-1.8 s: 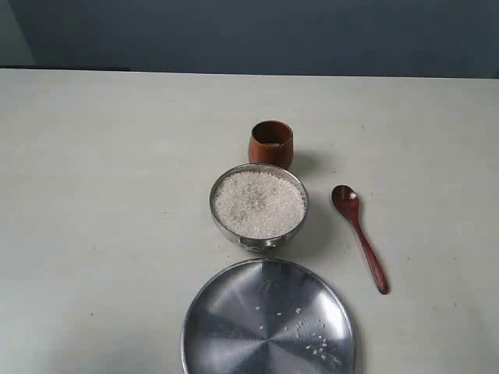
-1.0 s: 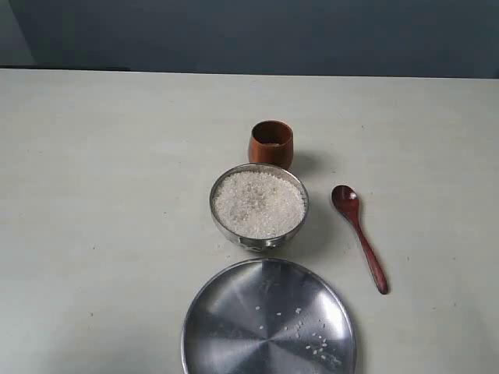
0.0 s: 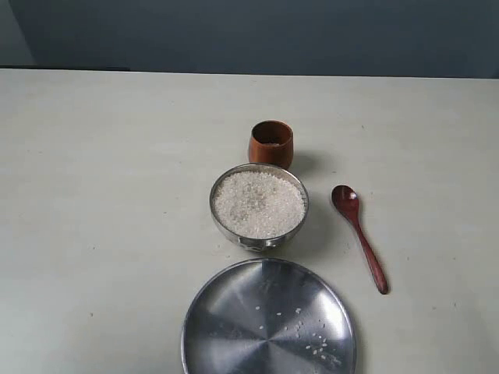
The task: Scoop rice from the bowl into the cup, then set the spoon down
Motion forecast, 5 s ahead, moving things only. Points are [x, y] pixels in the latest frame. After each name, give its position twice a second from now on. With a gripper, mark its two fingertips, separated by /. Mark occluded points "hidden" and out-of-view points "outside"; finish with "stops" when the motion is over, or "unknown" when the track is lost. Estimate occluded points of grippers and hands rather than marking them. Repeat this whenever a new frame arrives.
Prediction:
left gripper: outside outside outside outside outside outside outside [45, 149]/[46, 166] [77, 169]/[76, 186] stops
right gripper: outside outside outside outside outside outside outside [435, 178]/[444, 170] [358, 221]/[378, 228] [370, 258]/[389, 248] [367, 260]/[389, 250]

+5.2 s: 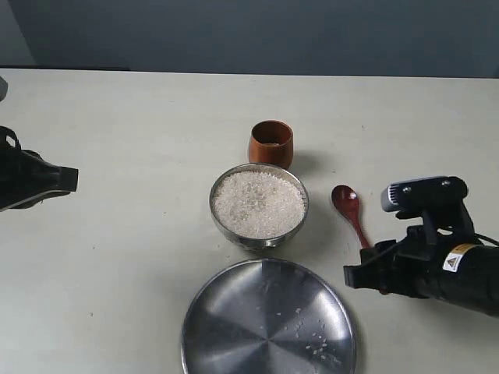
red wooden spoon: [359, 234] [359, 234] [359, 234] [345, 213] [331, 192] [317, 171] [333, 176] [349, 182] hidden hidden hidden
right gripper: [363, 257]/[387, 249] [364, 261]/[388, 253] [370, 271]/[380, 265] [358, 249]/[369, 243] [346, 228]/[357, 221] [334, 206]/[345, 199] [347, 198]/[356, 191] [360, 191]/[366, 183] [326, 197]/[332, 190] [300, 208]/[308, 201] [288, 214]/[297, 208]

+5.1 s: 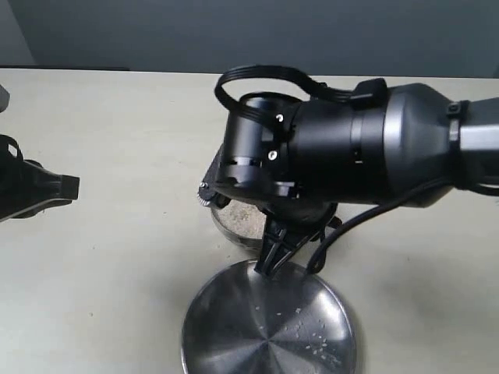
red wooden spoon: hidden hidden hidden hidden hidden hidden [290, 185] [303, 140] [296, 132] [300, 138] [303, 143]
right gripper: [286, 215]/[295, 209] [284, 217]/[292, 210] [277, 221]/[287, 214] [276, 220]/[285, 214] [276, 220]/[285, 213] [285, 218]/[295, 212] [297, 203]/[306, 196] [308, 158]/[318, 152] [302, 149]/[312, 143] [309, 153]/[317, 146] [313, 156]/[321, 148]

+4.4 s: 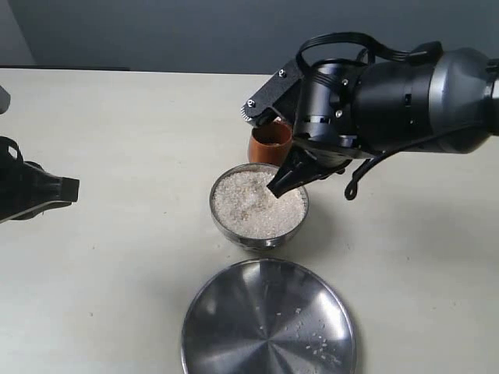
red wooden spoon: [299, 137] [302, 142] [305, 147] hidden [343, 151] [364, 241] [327, 305] [280, 322] [261, 325] stops
left gripper: [78, 182]/[76, 199] [78, 181]/[77, 198] [79, 181]/[77, 198] [79, 181]/[77, 198] [79, 183]/[77, 200] [79, 183]/[77, 200] [79, 184]/[77, 201] [79, 184]/[77, 201] [79, 184]/[77, 201] [76, 189]/[75, 207] [68, 194]/[68, 212]
right gripper: [308, 153]/[317, 146] [312, 155]/[320, 148] [317, 158]/[324, 150] [312, 149]/[321, 143] [348, 170]/[357, 164] [371, 265]/[382, 259] [339, 330]/[349, 323] [299, 354]/[309, 347] [282, 363]/[294, 356] [323, 310]/[345, 303] [390, 231]/[424, 224]

